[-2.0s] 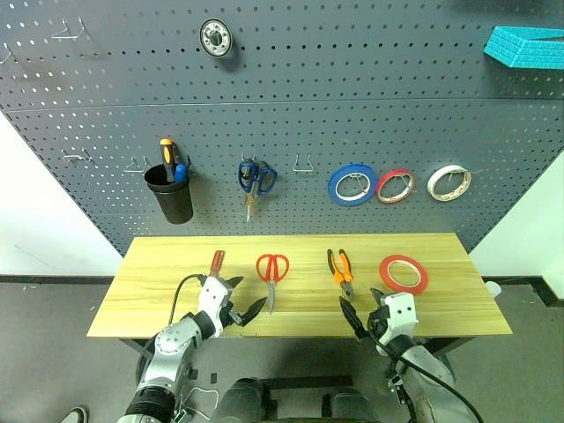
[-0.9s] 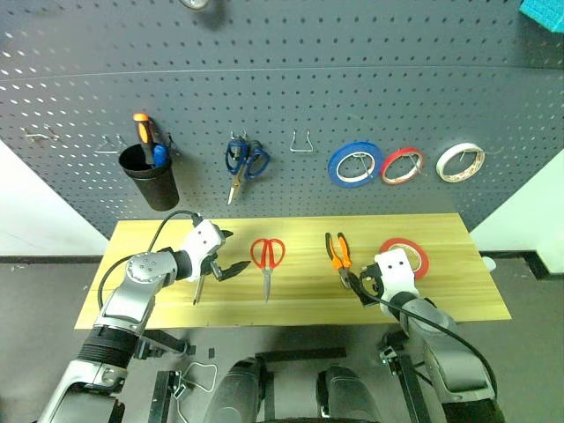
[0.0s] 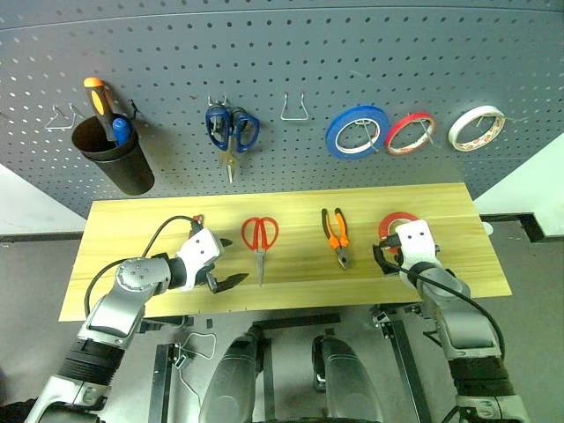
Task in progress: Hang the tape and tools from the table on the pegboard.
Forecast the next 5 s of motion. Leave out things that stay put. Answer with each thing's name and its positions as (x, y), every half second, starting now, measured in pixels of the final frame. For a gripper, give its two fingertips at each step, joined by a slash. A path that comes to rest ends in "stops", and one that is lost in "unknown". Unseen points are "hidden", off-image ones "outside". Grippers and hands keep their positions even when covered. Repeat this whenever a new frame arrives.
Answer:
large red tape roll: (404, 234) (403, 232) (404, 231) (403, 231) (406, 231) (438, 242) (473, 198) (493, 108) (456, 131) (437, 136) (426, 130)
left gripper: (233, 242)/(248, 274) (240, 228)/(257, 260) (241, 238)/(259, 270) (241, 239)/(260, 271) (241, 232)/(260, 264) (254, 212)/(274, 247) (271, 190)/(291, 227) (286, 171)/(307, 212) (289, 173)/(309, 214) (288, 167)/(310, 208) (287, 160)/(310, 202)
right gripper: (374, 247)/(405, 238) (382, 238)/(412, 229) (376, 238)/(402, 225) (369, 244)/(391, 225) (387, 238)/(394, 231) (409, 247)/(420, 243) (433, 206)/(450, 202) (443, 117)/(467, 114) (415, 139)/(434, 137) (399, 146)/(419, 144) (385, 146)/(410, 143)

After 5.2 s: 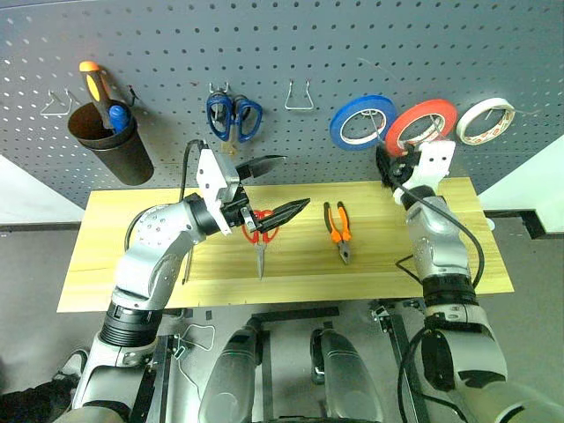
large red tape roll: (421, 128) (415, 126) (418, 121) (424, 114) (425, 111) stops
orange and black pliers: (339, 231) (336, 230) (336, 227) (336, 223) (335, 221) (334, 220) (330, 221) (328, 220) (329, 192) (329, 147) (319, 83)
left gripper: (286, 157)/(310, 199) (268, 182)/(293, 218) (248, 196)/(276, 226) (227, 213)/(254, 238) (228, 216)/(255, 241) (230, 217)/(256, 244) (231, 216)/(257, 243) (231, 213)/(258, 240) (233, 200)/(261, 228) (236, 182)/(265, 213) (230, 173)/(261, 204)
right gripper: (379, 146)/(406, 143) (347, 271)/(376, 258) (303, 247)/(334, 235) (301, 229)/(335, 219) (308, 226)/(340, 217) (315, 223)/(345, 215) (317, 224)/(341, 216) (321, 227)/(337, 219) (321, 205)/(340, 194) (314, 169)/(345, 149) (297, 108)/(339, 82)

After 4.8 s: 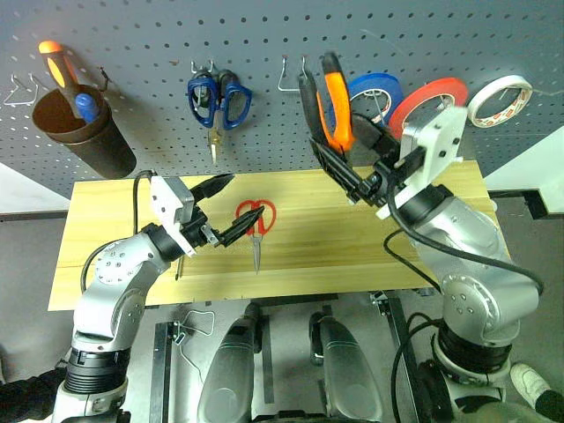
orange and black pliers: (330, 111) (301, 41) (300, 9) (289, 2) (276, 8) (279, 15) (280, 19) (282, 24) (283, 42) (286, 52) (292, 52)
left gripper: (234, 174)/(264, 205) (224, 170)/(256, 203) (219, 171)/(253, 202) (216, 167)/(253, 198) (213, 166)/(250, 197) (211, 160)/(249, 192) (208, 154)/(248, 185) (204, 151)/(246, 181) (202, 148)/(245, 179) (200, 157)/(243, 187) (203, 176)/(244, 204)
right gripper: (310, 138)/(350, 113) (278, 62)/(323, 36) (268, 16)/(316, 0) (256, 0)/(306, 0) (241, 2)/(295, 0) (247, 11)/(296, 0) (249, 16)/(298, 5) (252, 23)/(299, 12) (252, 41)/(300, 27) (253, 59)/(305, 42) (269, 83)/(317, 66)

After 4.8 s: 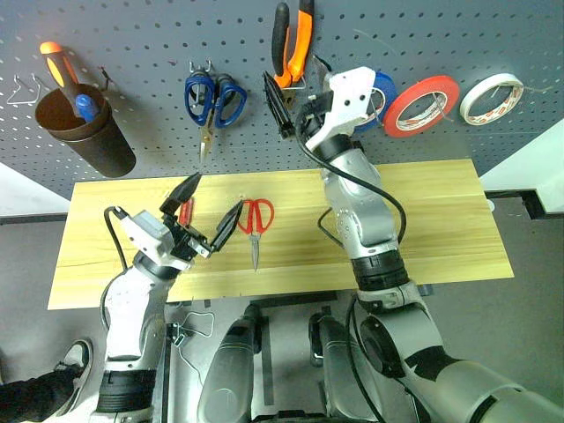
orange and black pliers: (292, 51) (293, 53) (300, 53) (304, 55) (304, 55) (306, 55) stops
left gripper: (201, 173)/(243, 200) (206, 181)/(246, 209) (178, 193)/(226, 204) (199, 217)/(241, 219) (219, 224)/(259, 226) (231, 229)/(269, 231) (235, 231)/(271, 233) (239, 233)/(271, 235) (248, 235)/(267, 237) (255, 236)/(262, 237) (251, 240)/(257, 242)
right gripper: (264, 71)/(313, 55) (276, 100)/(323, 83) (312, 152)/(360, 129) (317, 257)/(340, 213) (315, 267)/(338, 222) (315, 270)/(338, 225) (316, 267)/(339, 222) (315, 263)/(339, 219) (313, 261)/(338, 216) stops

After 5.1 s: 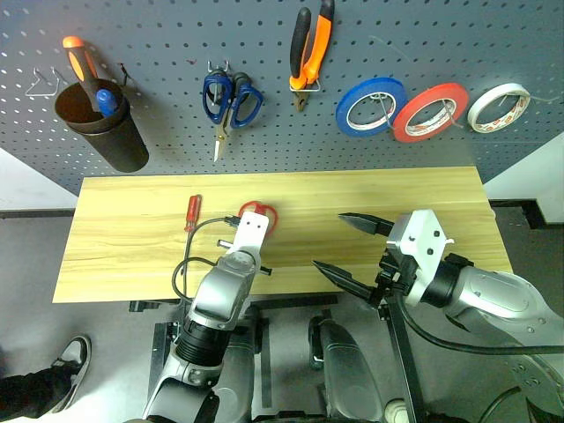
red-handled scissors: (256, 231) (269, 197) (264, 184) (259, 170) (238, 150) (215, 133) (225, 130) (231, 124) (229, 121) stops
left gripper: (249, 241)/(256, 243) (259, 211)/(266, 214) (251, 196)/(258, 199) (242, 181)/(251, 185) (222, 163)/(231, 167) (201, 147)/(211, 151) (211, 145)/(221, 149) (216, 140)/(227, 144) (214, 143)/(229, 148) (208, 152)/(232, 158) (194, 171)/(224, 177)
right gripper: (312, 260)/(337, 214) (314, 258)/(339, 211) (319, 246)/(350, 198) (324, 233)/(361, 184) (330, 228)/(369, 179) (333, 227)/(372, 179) (332, 224)/(372, 175) (332, 225)/(371, 177) (332, 227)/(372, 179) (332, 230)/(371, 182) (327, 236)/(364, 190)

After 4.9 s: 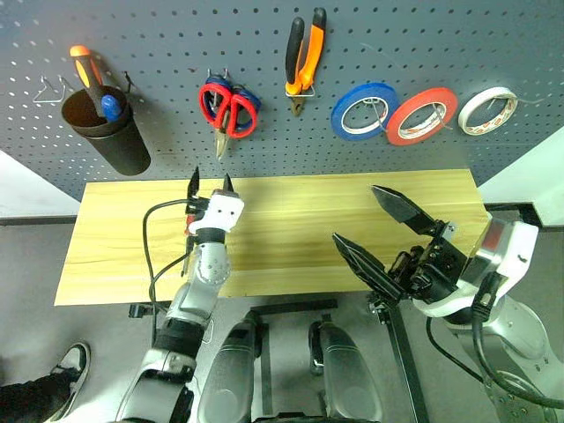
large red tape roll: (422, 116) (423, 117) (423, 117) (423, 116) (424, 116) (425, 116) (431, 118) (432, 123) (428, 126) (426, 128) (424, 129)
orange and black pliers: (303, 63) (304, 63) (305, 63) (304, 62) (305, 62) (306, 61) (314, 62) (317, 67) (316, 72) (315, 75) (314, 76)
red-handled scissors: (227, 118) (226, 118) (226, 119) (225, 118) (226, 117) (226, 117) (232, 117) (238, 119) (239, 123) stops
red-handled screwdriver: (189, 234) (189, 235) (189, 235) (199, 233) (216, 229) (233, 225) (233, 220) (223, 165) (190, 85) (144, 50) (105, 70)
left gripper: (197, 166)/(227, 173) (182, 191)/(213, 195) (167, 215)/(199, 218) (181, 218)/(208, 220) (204, 216)/(223, 218) (226, 215)/(238, 216) (232, 208)/(242, 212) (218, 151)/(235, 158) (180, 59)/(205, 66) (131, 17)/(159, 23) (92, 43)/(120, 47)
right gripper: (332, 233)/(370, 186) (308, 250)/(339, 204) (283, 267)/(308, 223) (278, 273)/(302, 229) (281, 273)/(305, 229) (283, 273)/(307, 229) (296, 242)/(323, 193) (311, 218)/(340, 165) (318, 208)/(344, 154) (317, 211)/(340, 157) (317, 218)/(338, 164)

